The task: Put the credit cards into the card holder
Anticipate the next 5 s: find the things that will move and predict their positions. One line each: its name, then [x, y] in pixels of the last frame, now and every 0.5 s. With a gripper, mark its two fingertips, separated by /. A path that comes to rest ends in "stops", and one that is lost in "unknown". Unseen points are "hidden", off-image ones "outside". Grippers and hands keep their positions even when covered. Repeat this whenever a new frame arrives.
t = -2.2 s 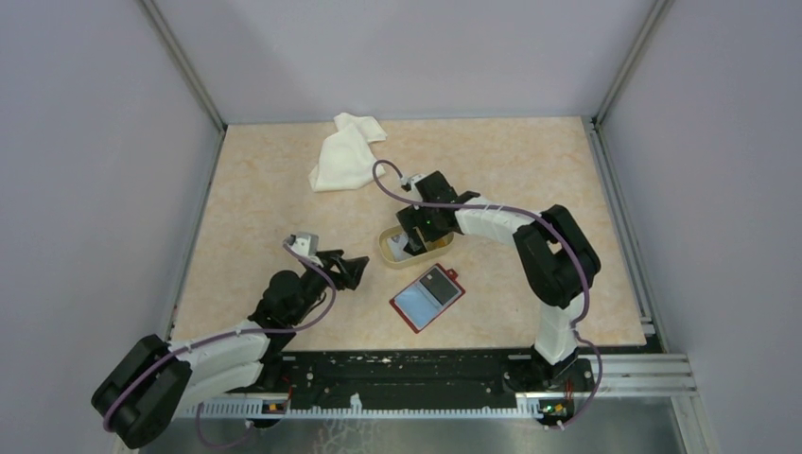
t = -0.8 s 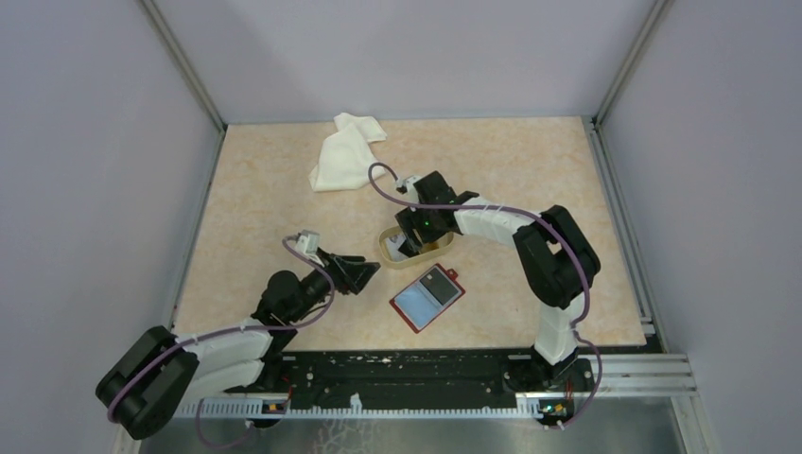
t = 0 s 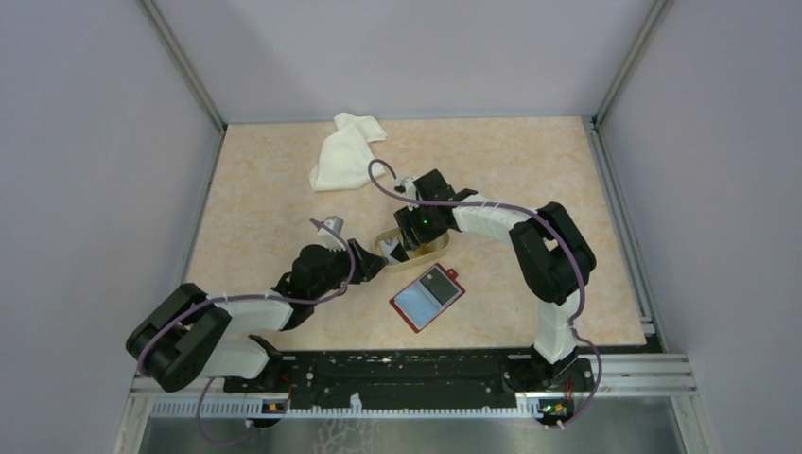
silver card with black stripe: [393, 250] [386, 257] [387, 257] [388, 257] [387, 257] [390, 258] [392, 258] [393, 258] [399, 257] [416, 255] [428, 253]
robot's right gripper: [406, 248]/[421, 239] [404, 251]/[415, 247] [403, 249]/[420, 243] [401, 251]/[422, 239] [397, 255]/[413, 246] [400, 253]/[413, 247] [391, 259]/[401, 255] [399, 256]/[416, 247] [392, 261]/[405, 256] [394, 257]/[409, 251] [393, 255]/[409, 251]

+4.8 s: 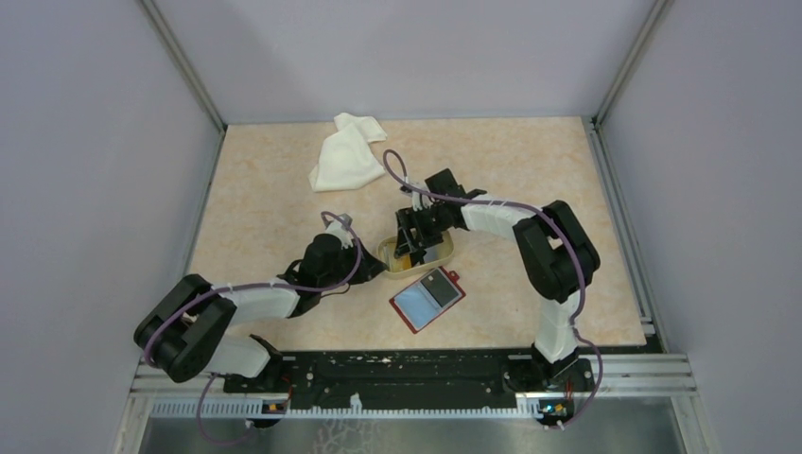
robot's left gripper: [382, 266]/[386, 266] [383, 266]/[387, 266] [385, 267]/[388, 266] [387, 266]/[389, 265] [389, 265]/[390, 264] [389, 265]/[390, 264] [389, 265]/[390, 264] [389, 265]/[391, 264] [389, 265]/[391, 264] [382, 254]/[397, 254] [375, 245]/[392, 253]
robot's right gripper: [395, 256]/[412, 251] [392, 257]/[406, 255] [391, 258]/[401, 259] [403, 247]/[421, 239] [406, 252]/[426, 242] [401, 251]/[417, 247] [396, 251]/[407, 251] [402, 257]/[413, 256] [408, 256]/[409, 256] [418, 245]/[418, 245] [420, 246]/[420, 245]

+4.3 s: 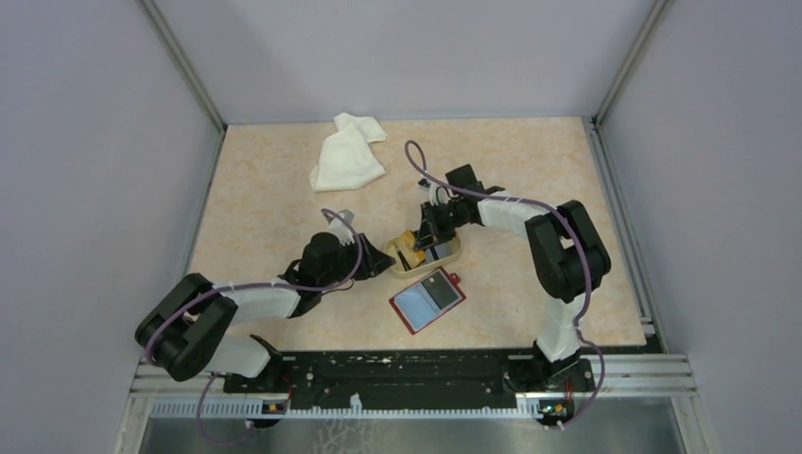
black credit card: [406, 258] [411, 252] [416, 245] [421, 238] [421, 238] [422, 238] [423, 240] [426, 243] [426, 243] [428, 237] [428, 233]
robot's left gripper: [386, 261]/[394, 260] [375, 246]/[393, 251] [382, 242]/[395, 252] [392, 232]/[403, 242] [401, 236]/[404, 239] [404, 237]/[404, 237] [405, 239]/[405, 239] [403, 242]/[403, 242] [400, 242]/[400, 242] [397, 243]/[397, 243] [393, 236]/[396, 238]
robot's right gripper: [415, 249]/[415, 249] [419, 245]/[419, 245] [422, 239]/[422, 239] [422, 239]/[422, 239] [422, 239]/[422, 239] [422, 239]/[422, 239] [425, 241]/[426, 240] [428, 246]/[429, 244] [428, 244]/[430, 242] [431, 240]/[431, 240] [434, 227]/[434, 226]

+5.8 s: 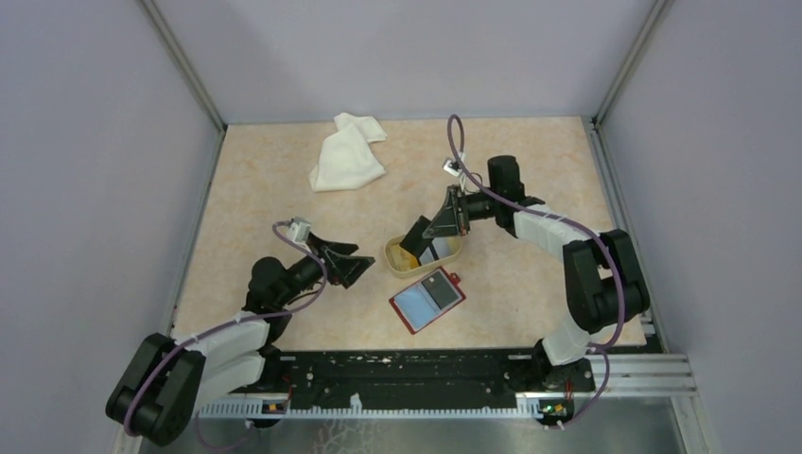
black credit card: [417, 236] [411, 238] [409, 247] [410, 261] [409, 272] [402, 264] [400, 263] [401, 265] [402, 266] [405, 266] [425, 271]
robot's left gripper: [358, 246]/[373, 258] [391, 258]/[397, 271] [402, 255]/[402, 255] [400, 269]/[400, 269] [399, 277]/[399, 277] [380, 275]/[389, 297] [390, 265]/[393, 270] [395, 269]/[395, 269] [395, 272]/[395, 272] [395, 269]/[397, 273] [381, 290]/[387, 292]
robot's right gripper: [422, 234]/[422, 234] [413, 237]/[413, 237] [409, 244]/[409, 244] [425, 250]/[423, 233] [418, 274]/[417, 268] [411, 261]/[411, 261] [408, 262]/[408, 262] [410, 265]/[409, 263] [410, 265]/[410, 262] [411, 263]/[411, 262] [445, 281]/[445, 280]

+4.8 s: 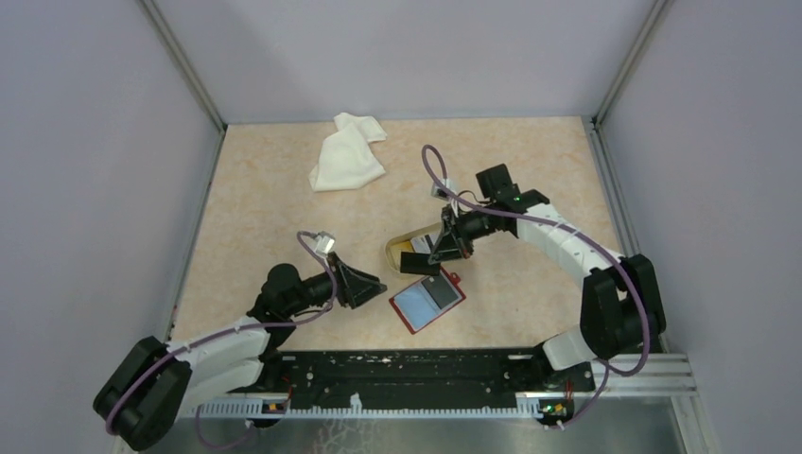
black credit card: [420, 263] [434, 286] [440, 294] [441, 290] [441, 289] [442, 287] [443, 288] [443, 290] [441, 293] stops
robot's left gripper: [379, 279]/[386, 286] [390, 305]/[396, 304] [392, 312]/[401, 309] [394, 309]/[402, 305] [394, 307]/[401, 304] [396, 305]/[403, 302] [397, 305]/[404, 302] [398, 304]/[404, 301] stops
robot's right gripper: [428, 260]/[428, 260] [447, 289]/[447, 289] [447, 293]/[448, 293] [448, 289]/[448, 289] [447, 287]/[447, 287] [449, 290]/[449, 290] [450, 286]/[450, 286] [449, 292]/[449, 292] [448, 295]/[448, 295] [444, 294]/[444, 294] [441, 296]/[442, 296]

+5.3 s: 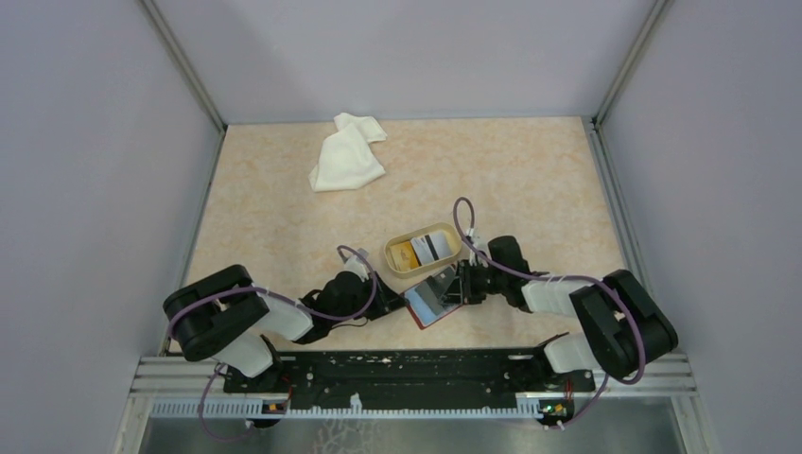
robot's left gripper: [404, 303]/[408, 301] [402, 304]/[407, 302] [400, 305]/[405, 304] [401, 306]/[404, 305] [406, 308]/[409, 307] [408, 308]/[410, 307] [403, 300]/[406, 300] [381, 287]/[393, 294] [399, 306]/[403, 307] [407, 309]/[411, 309] [410, 309]/[415, 309]
robot's right gripper: [439, 300]/[442, 300] [439, 297]/[445, 296] [438, 296]/[445, 293] [439, 294]/[447, 290] [434, 299]/[443, 294] [430, 302]/[439, 296] [426, 300]/[435, 290] [439, 300]/[435, 275] [444, 307]/[441, 299] [438, 308]/[436, 303] [438, 309]/[437, 307]

